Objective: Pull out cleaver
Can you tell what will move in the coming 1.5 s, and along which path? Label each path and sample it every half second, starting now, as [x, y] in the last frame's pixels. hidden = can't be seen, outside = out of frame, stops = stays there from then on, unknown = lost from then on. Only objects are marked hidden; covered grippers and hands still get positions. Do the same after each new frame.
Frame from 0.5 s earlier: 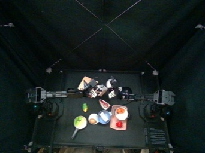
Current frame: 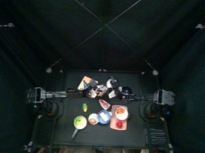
robot's left gripper: [96, 89] [94, 89] [89, 90] [85, 96]

